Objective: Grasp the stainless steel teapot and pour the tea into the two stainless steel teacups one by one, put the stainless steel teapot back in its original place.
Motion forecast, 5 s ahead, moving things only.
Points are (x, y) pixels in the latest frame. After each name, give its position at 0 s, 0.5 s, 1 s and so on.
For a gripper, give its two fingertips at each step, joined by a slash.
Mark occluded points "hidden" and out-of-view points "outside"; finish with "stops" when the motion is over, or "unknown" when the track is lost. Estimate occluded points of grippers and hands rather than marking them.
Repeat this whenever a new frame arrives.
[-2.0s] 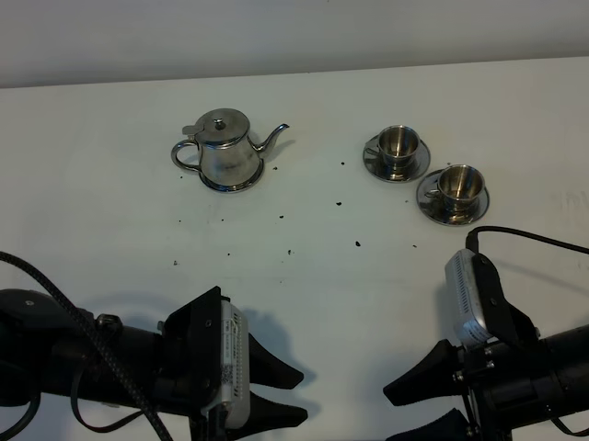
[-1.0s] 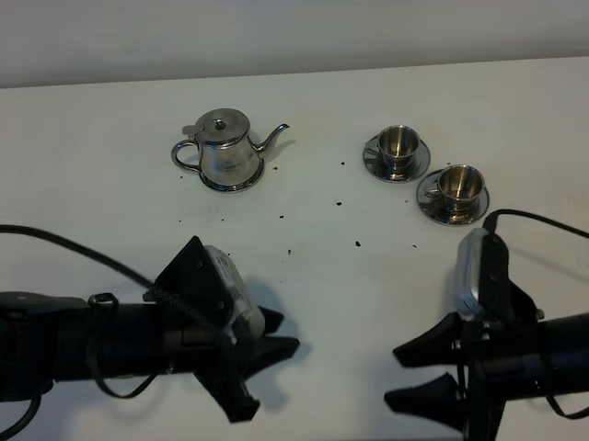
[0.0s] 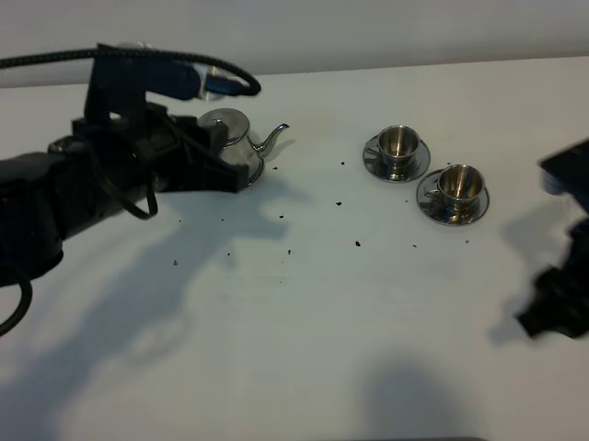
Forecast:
left gripper: (225, 132)/(247, 177) (184, 99)/(217, 144) (173, 87)/(210, 133) (185, 87)/(219, 135) (195, 87)/(225, 135) (197, 77)/(229, 118) (235, 58)/(268, 92) (237, 74)/(268, 112) (231, 98)/(257, 142) (225, 122)/(248, 172) (230, 160)/(252, 191)

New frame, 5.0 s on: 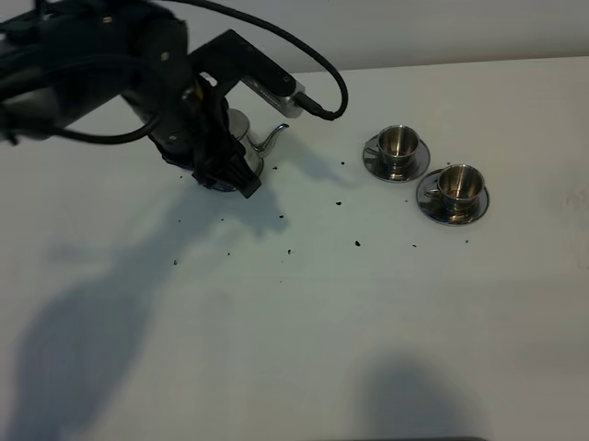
left gripper: (230, 160)/(252, 191) (195, 171)/(220, 177) (167, 163)/(194, 174) (149, 158)/(177, 172) (157, 164)/(184, 177) (166, 178)/(190, 190) (168, 179)/(188, 187) (168, 174)/(183, 179) (171, 171)/(182, 173) (182, 159)/(193, 161) (188, 161)/(198, 163)

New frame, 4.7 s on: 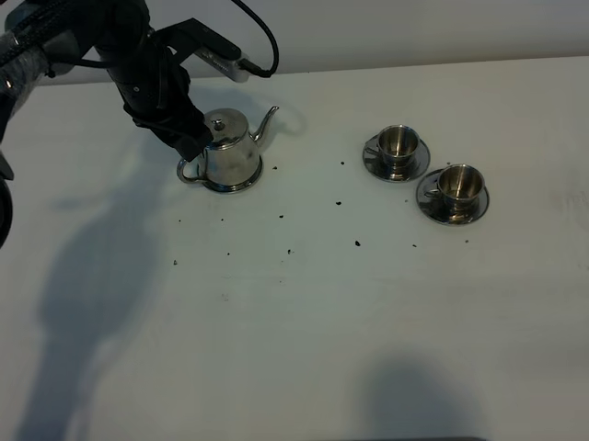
stainless steel teapot: (226, 150) (226, 150) (226, 150) (227, 150) (229, 148) (231, 147) (233, 146) (235, 146) (237, 145) (242, 134) (252, 119)
left gripper: (187, 154)/(198, 155) (189, 167)/(199, 169) (192, 175)/(200, 178) (195, 169)/(202, 172) (200, 166)/(206, 168) (201, 164)/(207, 167) (200, 164)/(206, 166) (201, 163)/(207, 166) (202, 161)/(208, 164) (208, 149)/(214, 152) (219, 134)/(224, 137)

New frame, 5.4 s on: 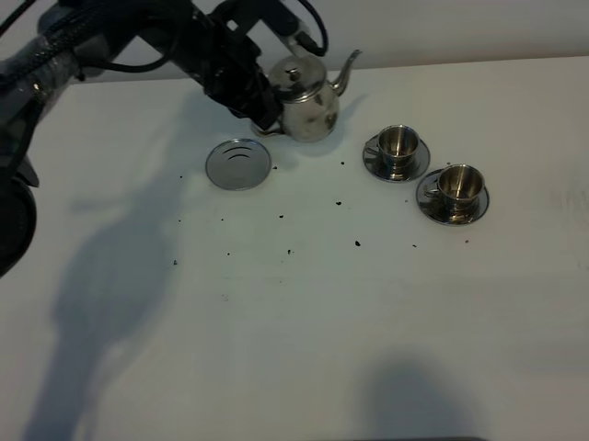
stainless steel teapot: (304, 100) (359, 96) (383, 92) (393, 89) (396, 88) (397, 94) (398, 101) (402, 97) (411, 97) stops
left gripper: (263, 123)/(269, 126) (316, 115)/(321, 119) (337, 102)/(341, 107) (346, 91)/(348, 96) (350, 82)/(351, 87) (353, 83)/(353, 89) (356, 85)/(355, 90) (362, 79)/(360, 84) (374, 76)/(372, 82) (374, 74)/(371, 79) (375, 71)/(372, 76)

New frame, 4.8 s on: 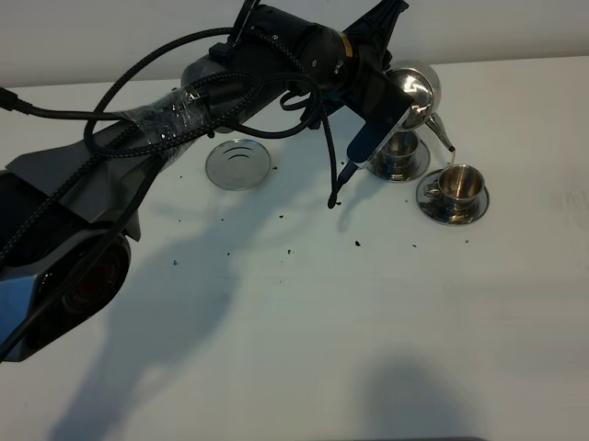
stainless steel teapot: (407, 96) (408, 95) (410, 91) (415, 93) (417, 89) (419, 86) (419, 84) (418, 84) (414, 92) (408, 113) (397, 154)
left gripper: (374, 73)/(371, 77) (376, 70)/(373, 75) (379, 66)/(375, 71) (386, 67)/(383, 72) (388, 65)/(385, 69) (390, 61)/(386, 65) (390, 59)/(387, 64) (389, 59)/(385, 64) (381, 68)/(378, 73) (369, 97)/(368, 103) (354, 153)/(356, 159)

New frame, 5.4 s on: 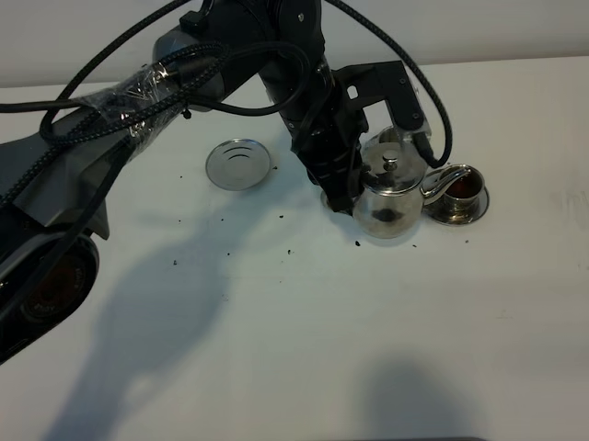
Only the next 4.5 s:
stainless steel teapot: (388, 190) (378, 163) (335, 94) (324, 77) (321, 84) (326, 86) (334, 84) (343, 82) (349, 74) (354, 65)
left gripper: (341, 202)/(346, 209) (333, 175)/(337, 183) (296, 101)/(298, 108) (284, 79)/(285, 86) (282, 73)/(281, 79) (289, 71)/(287, 76) (299, 65)/(296, 70) (313, 60)/(309, 64) (321, 51)/(317, 56) (326, 43)/(323, 47)

